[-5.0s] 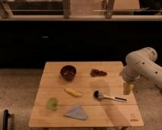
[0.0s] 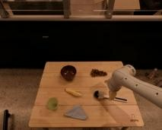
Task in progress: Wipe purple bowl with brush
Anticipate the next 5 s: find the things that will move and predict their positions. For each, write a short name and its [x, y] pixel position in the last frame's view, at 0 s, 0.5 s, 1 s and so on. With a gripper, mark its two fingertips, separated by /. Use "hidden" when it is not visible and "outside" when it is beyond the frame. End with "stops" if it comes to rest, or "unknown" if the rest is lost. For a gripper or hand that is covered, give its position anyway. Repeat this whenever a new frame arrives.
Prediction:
robot's right gripper: [110, 98]/[105, 81] [110, 99]/[106, 83] [110, 99]/[105, 84] [109, 100]/[105, 84] [109, 100]/[104, 84] [109, 100]/[104, 84] [110, 99]/[105, 84] [110, 99]/[105, 84] [109, 98]/[105, 84] [110, 98]/[105, 84] [110, 96]/[106, 85]

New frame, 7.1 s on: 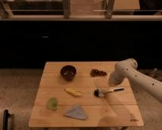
white dish brush with black bristles: [107, 92] [107, 92] [107, 92] [107, 92] [108, 92] [108, 91] [109, 90] [110, 89] [110, 87] [107, 83] [103, 78]
robot's right gripper: [113, 91]/[107, 77] [114, 93]/[108, 78] [114, 95]/[109, 80] [114, 96]/[110, 84] [113, 91]/[112, 89] [113, 89]/[113, 88] [114, 87]/[114, 86] [117, 86]/[117, 85] [118, 86]/[118, 85] [112, 80]/[111, 79] [108, 75]/[107, 74]

